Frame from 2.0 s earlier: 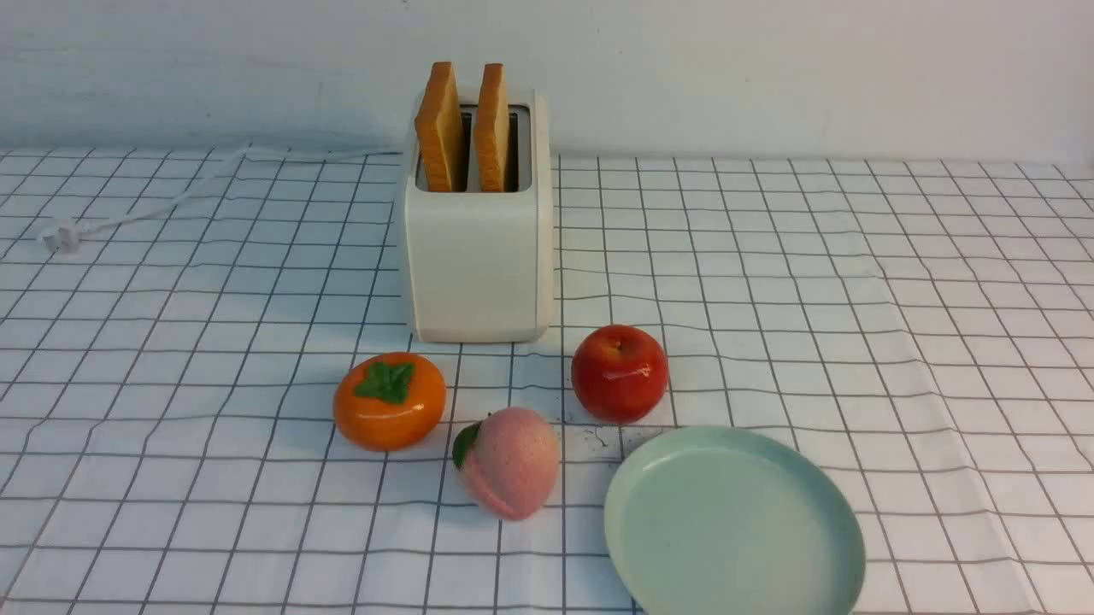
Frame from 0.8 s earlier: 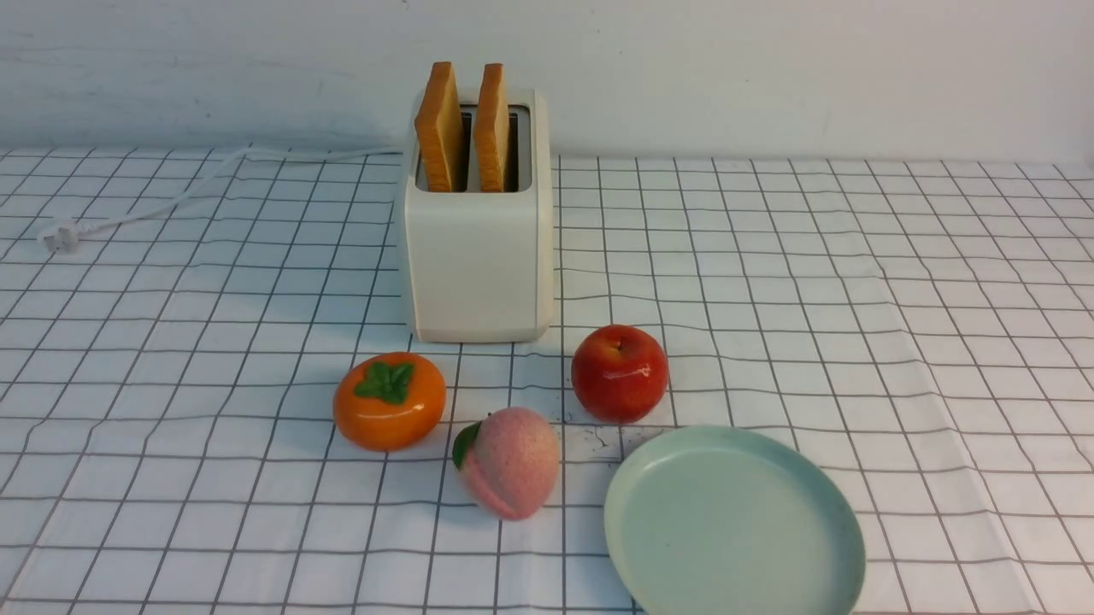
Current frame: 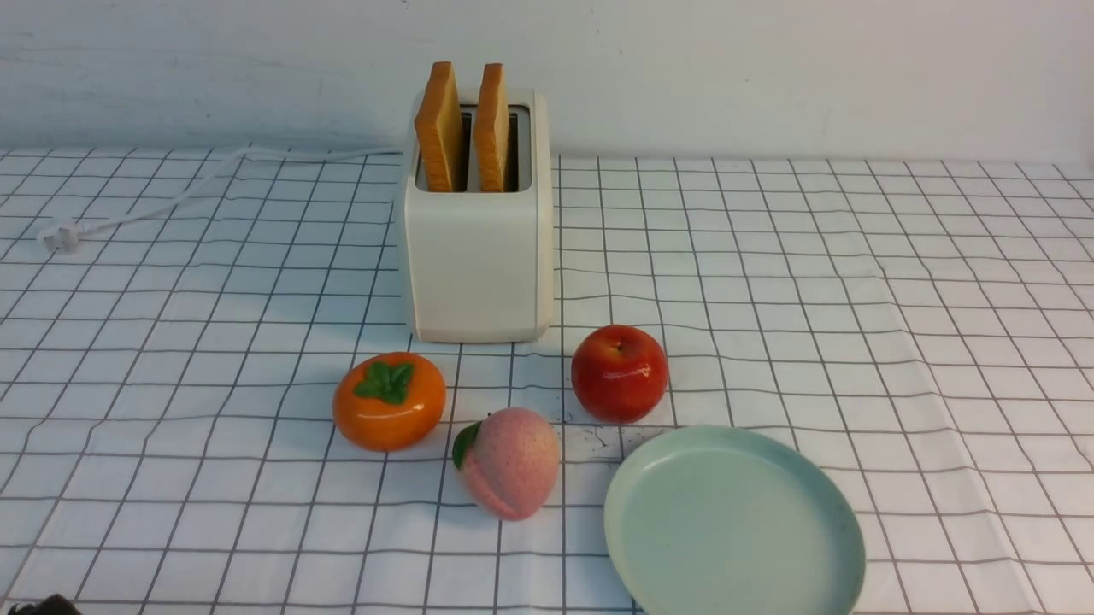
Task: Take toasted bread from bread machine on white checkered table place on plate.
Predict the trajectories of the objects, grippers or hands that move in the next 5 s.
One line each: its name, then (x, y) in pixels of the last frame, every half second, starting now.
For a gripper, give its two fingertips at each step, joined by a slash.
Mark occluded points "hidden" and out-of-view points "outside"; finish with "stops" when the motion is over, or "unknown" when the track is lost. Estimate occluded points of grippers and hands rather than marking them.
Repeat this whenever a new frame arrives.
robot's left gripper: outside outside (89, 557)/(89, 557) (213, 517)/(213, 517) (259, 461)/(259, 461) (247, 444)/(247, 444) (351, 218)/(351, 218) (369, 119)/(420, 124) (383, 112)/(449, 118) (422, 113)/(475, 118) (444, 121)/(457, 122)
robot's right gripper: outside outside outside outside outside outside (1052, 508)/(1055, 506) (1007, 287)/(1009, 283) (1012, 275)/(1015, 270) (1010, 280)/(1012, 275) (999, 301)/(1002, 296)

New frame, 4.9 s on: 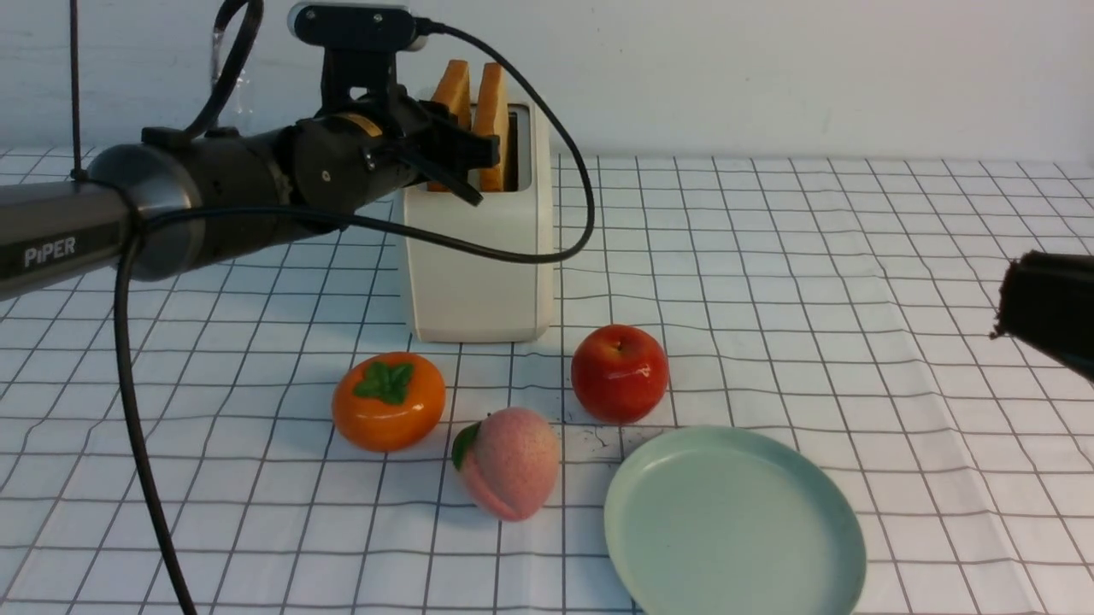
toasted bread slice: (446, 132) (444, 65) (571, 249) (712, 450) (770, 527) (751, 522) (737, 522) stops
robot's left gripper: (441, 126)/(459, 127) outside outside (752, 426)/(769, 429) (751, 463)/(766, 464) (705, 397)/(800, 421) (676, 210)/(695, 219) (208, 271)/(208, 271) outside outside outside
robot's right gripper: (1003, 293)/(1005, 288) (1000, 299)/(1003, 294) (1003, 328)/(1006, 325) outside outside outside outside (855, 391)/(859, 390) (518, 196)/(540, 192) (455, 121)/(523, 117) (500, 102)/(528, 101)

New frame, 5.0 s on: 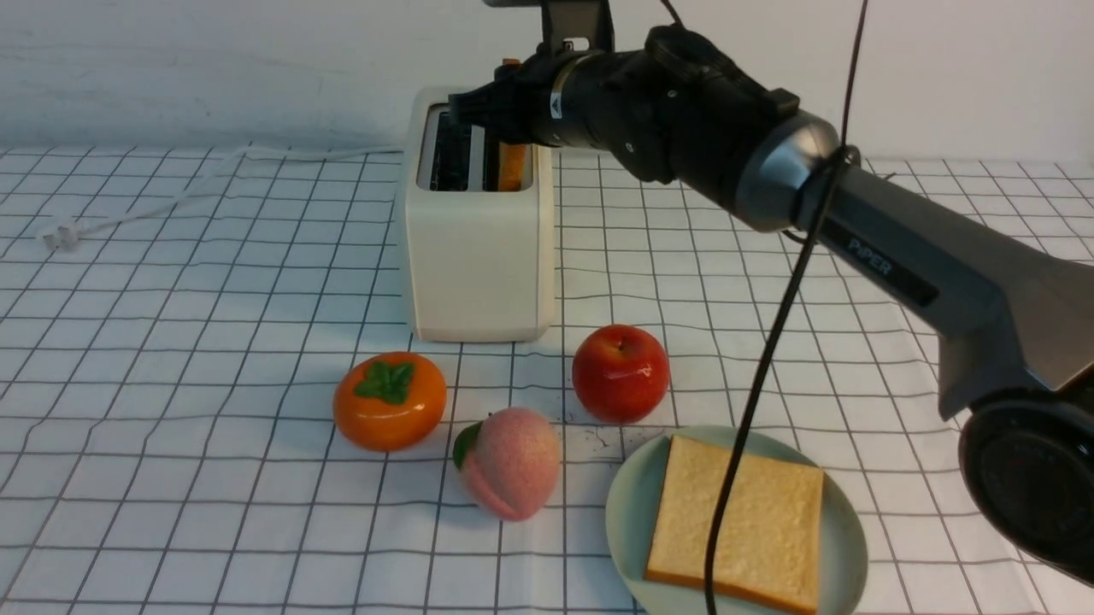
toasted bread slice: (511, 132) (584, 103) (674, 100) (1022, 458) (814, 526) (733, 502) (740, 507) (757, 522) stops
robot's left gripper: outside outside outside (211, 555)/(211, 555) (243, 566)/(243, 566) (243, 566)/(243, 566) (245, 562)/(245, 562) (238, 504)/(238, 504) outside outside outside
robot's right gripper: (500, 102)/(528, 101) (508, 53)/(519, 53) outside (1033, 353)/(1049, 346) (839, 442)/(848, 441) (760, 416)/(767, 417) (766, 431)/(790, 431) (961, 412)/(1004, 408) outside outside outside

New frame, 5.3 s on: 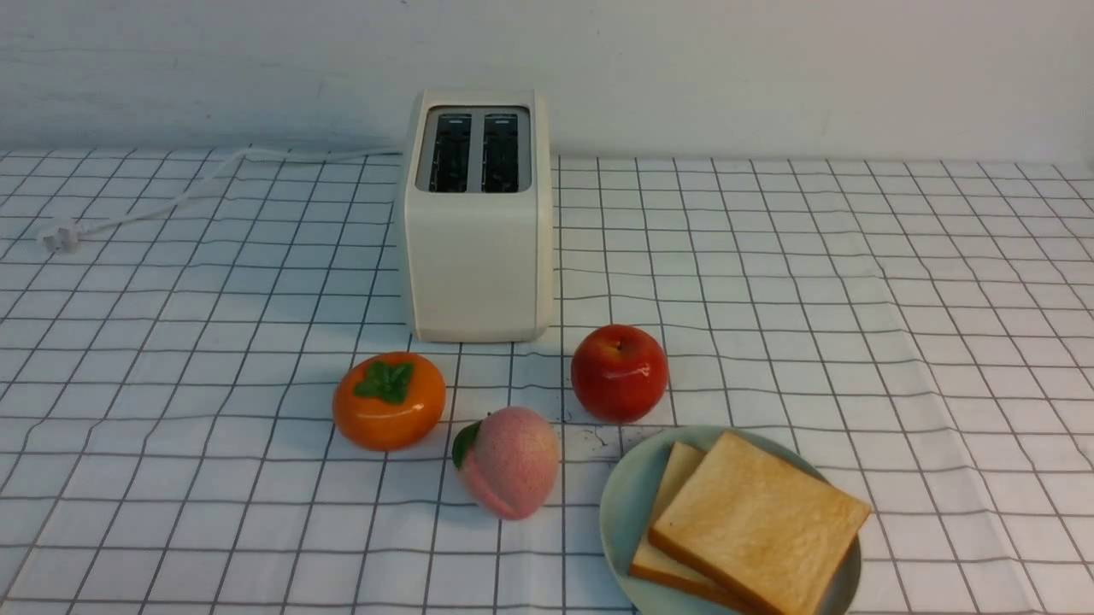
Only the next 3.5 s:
robot's left gripper: outside outside outside (26, 605)/(27, 605) outside stops

